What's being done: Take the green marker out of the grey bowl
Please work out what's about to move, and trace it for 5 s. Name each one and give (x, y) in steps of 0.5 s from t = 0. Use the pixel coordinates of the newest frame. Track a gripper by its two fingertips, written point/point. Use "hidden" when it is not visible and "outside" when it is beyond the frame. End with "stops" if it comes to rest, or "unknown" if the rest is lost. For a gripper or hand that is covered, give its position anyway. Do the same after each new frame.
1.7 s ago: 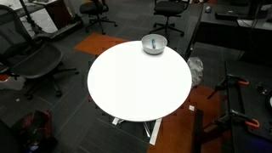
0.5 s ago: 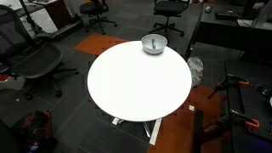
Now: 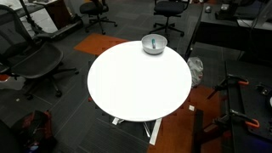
gripper: (227, 18)/(220, 18) (210, 23)/(195, 22) (194, 27)/(177, 26) (185, 26)/(168, 25) (176, 30)/(161, 29) (170, 34)/(156, 33) (164, 36)/(151, 36) (161, 38)/(148, 38) (160, 41)/(147, 41) (160, 43)/(148, 44) (157, 45)/(152, 45)

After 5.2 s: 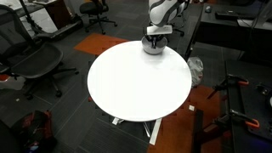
green marker: (154, 45) (156, 42) (157, 38) (160, 32) (161, 32) (163, 35) (165, 42) (166, 50) (166, 57) (163, 60) (158, 64)
gripper: (156, 45)/(153, 45) (155, 44)/(153, 44) (157, 36)/(155, 37) (160, 30)/(158, 30) (161, 27)/(158, 27) (161, 29)/(158, 30) (162, 39)/(159, 40) (164, 48)/(162, 49) (164, 54)/(162, 55) (161, 59)/(159, 60) (158, 63)/(155, 64)

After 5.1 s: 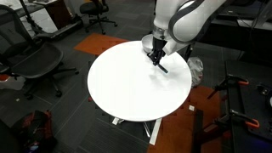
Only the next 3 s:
green marker: (158, 64) (156, 69) (154, 74) (154, 73) (154, 73) (155, 73) (156, 71)
gripper: (157, 63)/(155, 64) (156, 65)/(154, 67) (158, 64)/(151, 68) (159, 55)/(147, 61) (163, 47)/(152, 53) (168, 38)/(157, 44) (173, 30)/(162, 36)

